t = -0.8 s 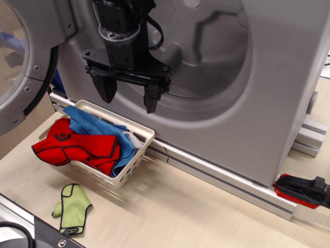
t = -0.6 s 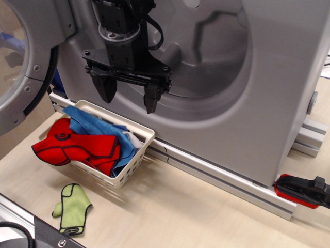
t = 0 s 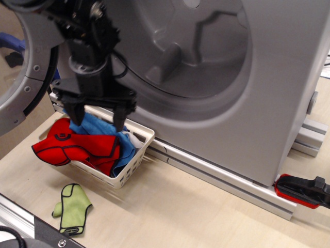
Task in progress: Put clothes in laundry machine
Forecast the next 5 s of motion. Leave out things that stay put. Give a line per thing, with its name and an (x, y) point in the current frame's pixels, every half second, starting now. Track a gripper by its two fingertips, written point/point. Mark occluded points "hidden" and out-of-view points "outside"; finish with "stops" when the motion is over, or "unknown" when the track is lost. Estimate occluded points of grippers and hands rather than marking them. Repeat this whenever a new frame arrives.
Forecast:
red garment with black trim: (77, 147) (78, 147) (80, 149) (81, 149) (73, 140) (65, 131) (87, 107) (121, 86) (159, 70) (172, 64) (171, 64)
blue cloth: (103, 136) (103, 137) (101, 139) (99, 139) (95, 126) (91, 112) (114, 88) (148, 67) (184, 51) (197, 44) (196, 44)
green mitten with black trim: hidden hidden hidden (65, 136) (74, 136) (84, 137) (114, 115) hidden hidden hidden (175, 73)
light grey cloth: (116, 146) (116, 146) (116, 147) (115, 148) (115, 145) (115, 143) (112, 140) (111, 138) stops
black robot gripper: (78, 125)/(119, 131) (69, 137)/(109, 142) (76, 146)/(112, 152) (82, 150)/(114, 157) (82, 136)/(104, 141) (83, 123)/(95, 125) (108, 98)/(118, 98) (141, 77)/(151, 77) (176, 60)/(186, 61) (188, 54)/(200, 55) (186, 54)/(201, 55)

